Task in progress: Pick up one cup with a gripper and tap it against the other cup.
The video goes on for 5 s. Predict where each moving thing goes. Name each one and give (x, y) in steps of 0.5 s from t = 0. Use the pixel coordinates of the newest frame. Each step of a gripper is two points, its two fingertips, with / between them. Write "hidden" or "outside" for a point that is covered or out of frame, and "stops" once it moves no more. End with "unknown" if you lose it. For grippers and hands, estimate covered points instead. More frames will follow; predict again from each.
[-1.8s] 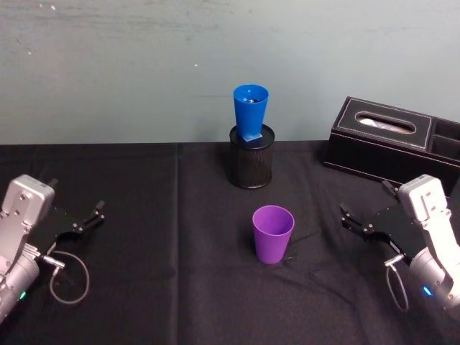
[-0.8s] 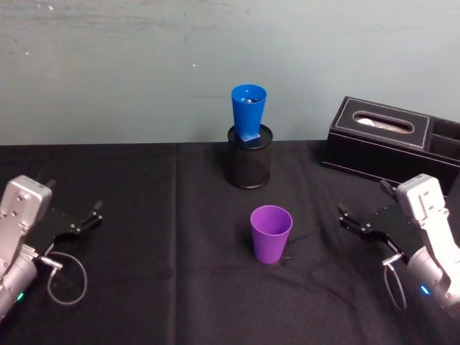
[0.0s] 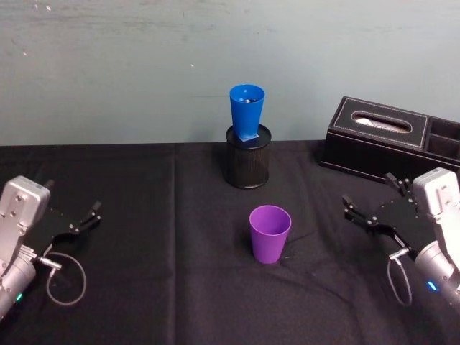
robot's right gripper: (350, 196)/(390, 175) (356, 219)/(395, 195) (324, 267)/(354, 234) (291, 259)/(319, 230) (272, 251)/(300, 223) (262, 246)/(291, 219) (257, 241)/(286, 215) (255, 237)/(285, 211) stops

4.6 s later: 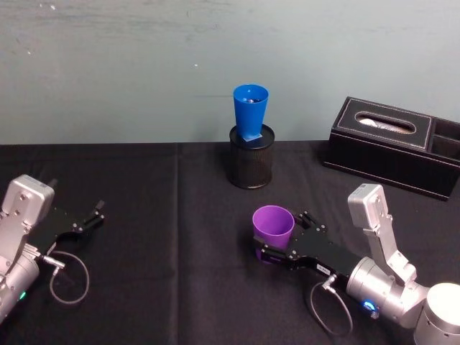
purple plastic cup: (272, 234) (272, 234) (271, 234) (271, 233) (272, 228) (264, 183) (260, 162) (259, 160) stops
robot's right gripper: (256, 237)/(286, 211) (256, 237)/(286, 211) (256, 237)/(285, 211) (258, 233)/(281, 214) (260, 226)/(281, 208) (254, 177)/(275, 158) (248, 156)/(269, 136) stops

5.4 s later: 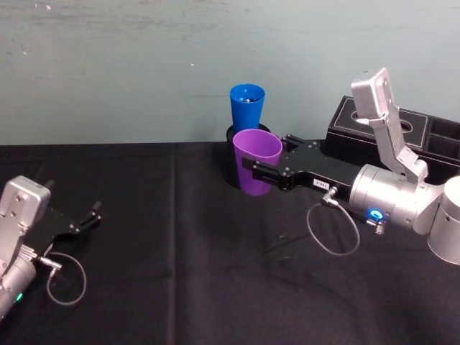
purple plastic cup: (257, 161) (256, 163) (256, 155) (256, 142) (257, 135) (256, 133) (257, 131) (258, 128) (257, 122) stops
robot's right gripper: (248, 157)/(269, 138) (248, 157)/(269, 138) (246, 149)/(268, 134) (243, 134)/(266, 122) (244, 126)/(267, 115) (243, 124)/(267, 113) (244, 123)/(268, 113) (246, 120)/(270, 110) (245, 113)/(269, 103) stops

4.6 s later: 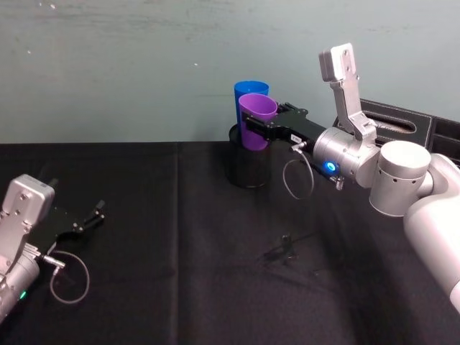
purple plastic cup: (257, 121) (256, 120) (252, 120) (252, 120) (252, 120) (251, 122) (250, 124) (251, 134) (255, 148) (258, 162) (261, 170)
robot's right gripper: (244, 112)/(267, 103) (244, 112)/(267, 102) (243, 112)/(267, 102) (244, 112)/(267, 102) (244, 112)/(267, 102) (243, 111)/(267, 101) (241, 115)/(264, 105) (241, 121)/(264, 109) (241, 134)/(264, 120) (244, 159)/(267, 142) (249, 169)/(271, 151)

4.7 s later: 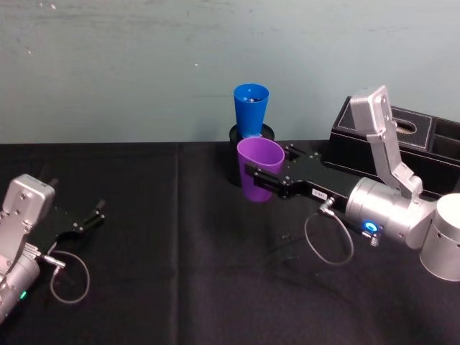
purple plastic cup: (259, 168) (261, 170) (262, 172) (262, 172) (262, 172) (262, 172) (260, 191) (259, 213) (258, 233) (259, 240) (260, 241)
robot's right gripper: (248, 165)/(269, 147) (249, 169)/(271, 151) (249, 168)/(271, 150) (249, 168)/(272, 150) (249, 168)/(271, 150) (249, 168)/(271, 150) (246, 179)/(268, 160) (250, 215)/(271, 194) (249, 236)/(269, 214) (252, 241)/(272, 220) (251, 242)/(272, 222)

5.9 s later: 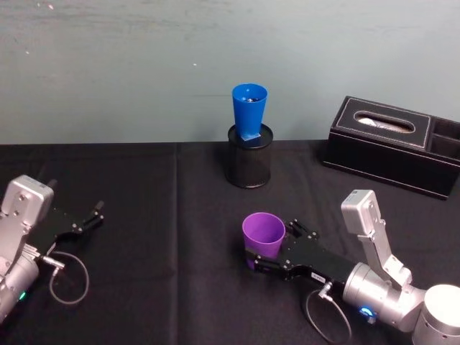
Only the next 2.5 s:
robot's right gripper: (248, 248)/(276, 220) (249, 232)/(279, 202) (299, 178)/(340, 164) (319, 189)/(361, 180) stops

